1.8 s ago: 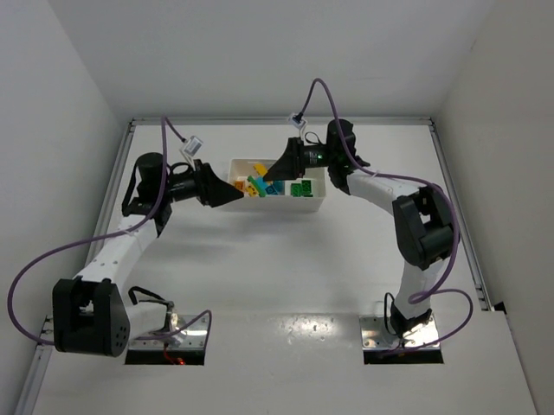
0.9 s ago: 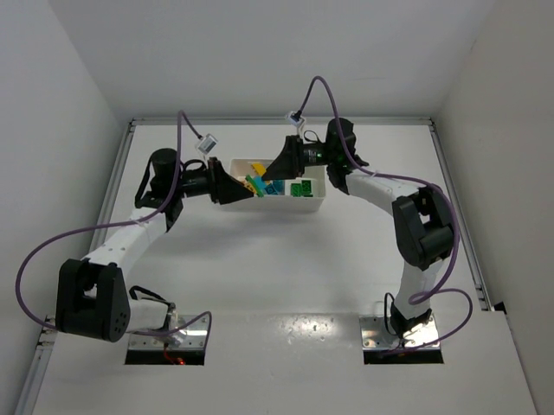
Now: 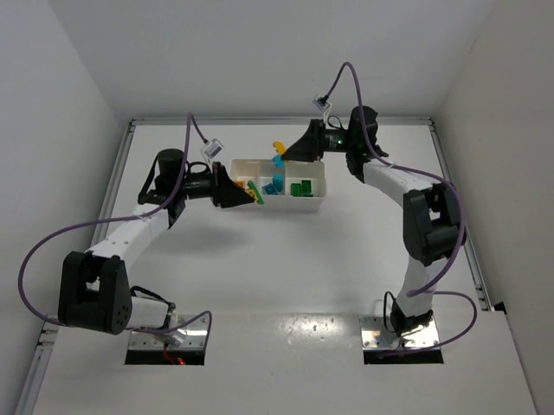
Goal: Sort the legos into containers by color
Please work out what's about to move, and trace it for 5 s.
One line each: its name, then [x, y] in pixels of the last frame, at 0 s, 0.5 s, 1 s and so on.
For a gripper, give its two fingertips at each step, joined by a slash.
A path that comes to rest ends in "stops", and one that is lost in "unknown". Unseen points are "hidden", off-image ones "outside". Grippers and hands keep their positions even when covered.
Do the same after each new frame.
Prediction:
long yellow lego brick: [280, 148] [284, 222] [290, 248] [285, 257] stops
blue lego brick: [278, 161] [288, 232] [297, 240] [292, 248] stops
flat green lego plate: [255, 192] [255, 191] [253, 187] [253, 176] [252, 176] [251, 178] [250, 175] [280, 169] [304, 166] [310, 177] [310, 184]
small yellow lego brick with black print: [250, 195] [249, 193] [248, 189] [248, 180] [248, 179] [248, 181] [248, 178] [245, 184] [240, 168] [242, 171] [248, 183]
robot's left gripper: [251, 195]/[253, 198] [249, 194]/[252, 197] [247, 192]/[251, 193] [248, 181]/[252, 180] [247, 182]/[251, 181] [248, 185]/[252, 184] [248, 182]/[252, 182] [244, 187]/[250, 187] [232, 165]/[240, 165] [237, 174]/[245, 173] [232, 181]/[254, 182]
robot's right gripper: [282, 156]/[282, 155] [286, 227]/[289, 219] [268, 202]/[276, 186] [259, 192]/[270, 176] [257, 189]/[267, 176] [254, 188]/[260, 179] [257, 181]/[258, 179] [281, 165]/[283, 163] [308, 172]/[310, 171] [303, 188]/[319, 179] [300, 202]/[310, 188]

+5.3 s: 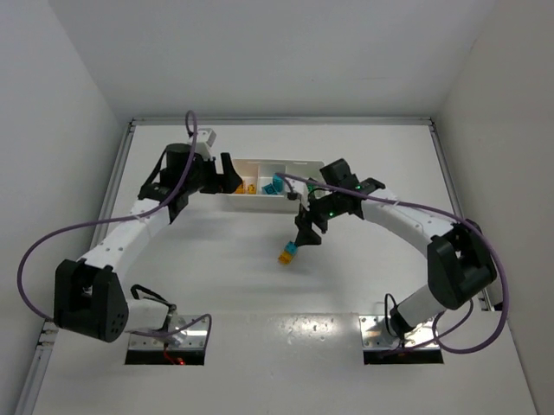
long yellow lego brick: [285, 258] [285, 258] [285, 258] [285, 258] [277, 244] [266, 219] [259, 200] stops
blue lego brick: [292, 248] hidden hidden hidden [280, 230] [274, 214] [269, 198] [269, 200] [269, 199] [271, 196] [283, 176]
robot's left gripper: [216, 178]/[241, 179] [201, 177]/[226, 178] [200, 178]/[225, 179] [200, 179]/[226, 180] [208, 182]/[232, 185] [233, 195]/[246, 204] [246, 193]/[258, 213] [252, 198]/[261, 212] [252, 193]/[263, 208] [258, 195]/[265, 204] [253, 196]/[260, 204]
robot's right gripper: [295, 243]/[296, 225] [286, 251]/[294, 236] [286, 250]/[295, 237] [288, 252]/[294, 244] [287, 249]/[291, 243] [267, 199]/[270, 199] [266, 197]/[268, 199] [266, 197]/[268, 199] [264, 198]/[266, 200] [265, 197]/[267, 199] [283, 173]/[286, 176]

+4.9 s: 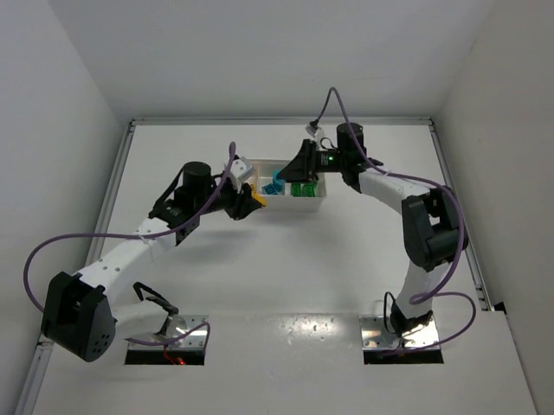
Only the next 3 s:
long yellow lego brick: [258, 199] [253, 187] [254, 180] hidden hidden [246, 177] [249, 176]
blue lego brick: [280, 178] [291, 167] [287, 165] [278, 179] stops
robot's left gripper: [255, 196]/[261, 203] [247, 178]/[256, 185] [249, 173]/[258, 178] [247, 167]/[256, 170] [243, 162]/[252, 165] [231, 160]/[257, 165] [213, 166]/[241, 171]
robot's right gripper: [277, 177]/[280, 179] [296, 174]/[301, 175] [285, 167]/[290, 166] [273, 175]/[278, 173] [268, 177]/[285, 170] [294, 166]/[317, 153] [351, 190]/[379, 183]

